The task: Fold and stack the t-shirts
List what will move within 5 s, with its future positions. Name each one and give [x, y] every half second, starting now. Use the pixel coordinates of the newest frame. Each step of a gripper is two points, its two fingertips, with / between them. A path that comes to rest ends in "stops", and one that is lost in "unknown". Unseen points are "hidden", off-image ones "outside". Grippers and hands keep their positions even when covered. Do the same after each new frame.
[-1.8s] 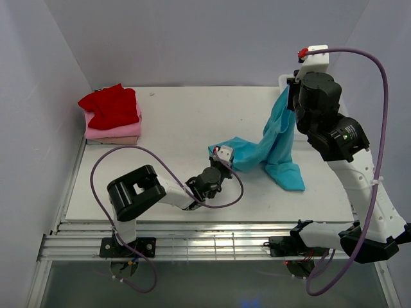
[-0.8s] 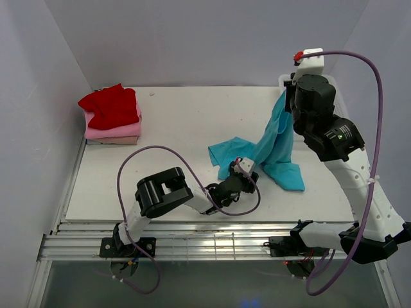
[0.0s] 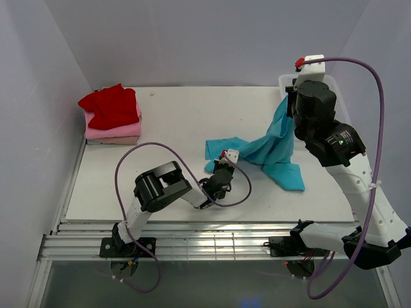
teal t-shirt: [265, 150] [261, 148] [237, 150] [241, 160] [246, 170] [250, 181] [255, 178] [235, 167] [226, 154] [222, 148] [222, 148]
robot's left gripper: [227, 156]/[227, 156] [211, 130]/[211, 130] [179, 142]/[179, 142] [179, 182]/[179, 182] [177, 197]/[177, 197] [179, 198]/[179, 198] [202, 181]/[202, 181] [183, 143]/[183, 143] [178, 106]/[183, 108] [163, 90]/[169, 91] [204, 145]/[204, 145]
robot's right gripper: [298, 94]/[299, 94] [298, 102]/[298, 102] [325, 90]/[325, 90] [382, 99]/[382, 99] [356, 105]/[357, 105] [345, 101]/[345, 101] [315, 92]/[315, 91] [263, 84]/[263, 84] [261, 80]/[267, 79] [264, 93]/[281, 91] [263, 124]/[263, 124]

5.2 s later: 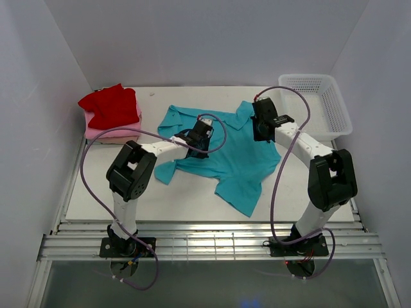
teal t-shirt: [222, 148] [225, 156] [229, 167] [224, 172] [222, 175] [222, 175] [222, 175] [222, 174] [222, 174] [219, 173] [218, 173]
robot's left gripper: [203, 155]/[203, 155] [216, 170]/[216, 170] [214, 186]/[214, 186] [189, 186]/[189, 186] [159, 166]/[165, 164] [159, 155]/[166, 154] [163, 155]/[169, 154] [165, 154]/[165, 154] [156, 142]/[156, 142] [141, 146]/[141, 146] [135, 148]/[135, 148]
robot's right gripper: [260, 137]/[260, 137] [256, 163]/[256, 163] [263, 170]/[263, 171] [272, 175]/[272, 175] [272, 171]/[273, 171] [273, 164]/[274, 164] [274, 161]/[274, 162] [274, 165]/[275, 165] [273, 166]/[274, 166] [270, 168]/[271, 168] [248, 138]/[250, 138]

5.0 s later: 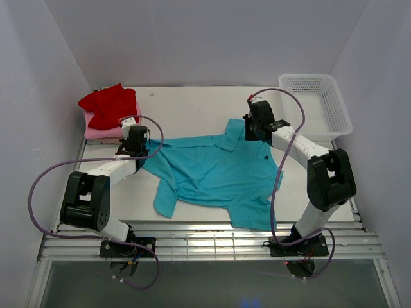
teal t-shirt: [218, 173] [218, 173] [218, 173] [218, 173] [218, 173] [218, 173] [218, 172] [218, 171] [229, 160] [231, 161] [228, 167]
robot's left gripper: [135, 148]/[135, 148] [134, 147]/[134, 147] [135, 147]/[135, 147] [134, 147]/[134, 147] [134, 148]/[134, 148] [134, 148]/[134, 148] [134, 148]/[134, 148] [136, 146]/[136, 146] [150, 122]/[150, 122] [122, 122]/[122, 122] [153, 126]/[153, 126]
robot's right gripper: [247, 136]/[248, 136] [240, 123]/[241, 123] [244, 121]/[246, 121] [245, 125]/[247, 125] [244, 125]/[247, 125] [244, 127]/[245, 127] [248, 117]/[248, 117] [260, 102]/[260, 102] [300, 80]/[300, 80] [387, 73]/[387, 73] [315, 66]/[316, 66]

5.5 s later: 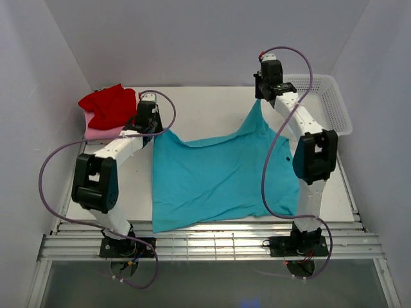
teal t-shirt: [225, 175] [224, 166] [226, 168] [227, 174] [227, 176] [226, 177] [224, 177] [223, 178] [224, 176] [226, 168] [221, 154]
robot's left gripper: [159, 128]/[159, 128] [155, 125]/[155, 125] [151, 132]/[151, 132] [152, 146]/[152, 146] [155, 152]/[155, 152] [146, 144]/[147, 144] [153, 144]/[156, 144] [156, 152]/[156, 152] [157, 150]/[157, 150] [155, 147]/[155, 147] [149, 130]/[149, 130]
robot's right gripper: [261, 91]/[261, 91] [267, 94]/[267, 94] [279, 109]/[279, 109] [289, 129]/[289, 129] [293, 148]/[293, 148] [289, 153]/[296, 152] [274, 143]/[275, 143] [270, 138]/[270, 138] [278, 139]/[278, 139] [282, 138]/[282, 138] [270, 122]/[271, 122]

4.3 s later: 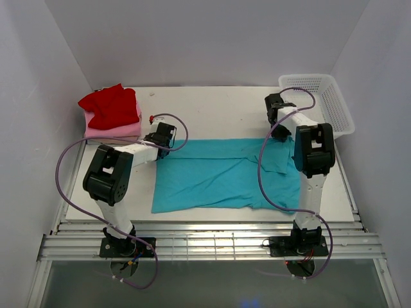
teal t-shirt: [228, 174] [222, 157] [222, 153] stops
robot's left gripper: [154, 151]/[154, 151] [151, 133]/[151, 133] [151, 124]/[151, 124] [166, 121]/[168, 120] [170, 149]/[170, 148] [169, 148]/[170, 148] [168, 148]/[169, 148] stops
robot's right gripper: [284, 141]/[284, 141] [274, 125]/[274, 125] [270, 115]/[275, 115] [272, 127]/[278, 127] [271, 139]/[277, 139] [275, 142]/[275, 142] [281, 139]/[282, 139] [271, 143]/[278, 143] [272, 149]/[273, 149] [276, 149]/[276, 149] [284, 145]/[284, 145]

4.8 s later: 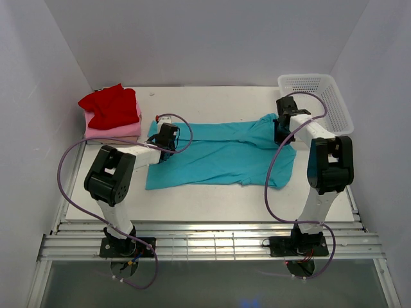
robot's right gripper: [281, 145]/[281, 145] [286, 141]/[289, 141] [267, 132]/[269, 132] [252, 147]/[254, 146] [250, 144]/[253, 143] [250, 144]/[253, 144] [249, 144]/[252, 144] [251, 144]/[251, 144] [251, 138]/[251, 138] [252, 153]/[252, 153] [250, 156]/[253, 155]

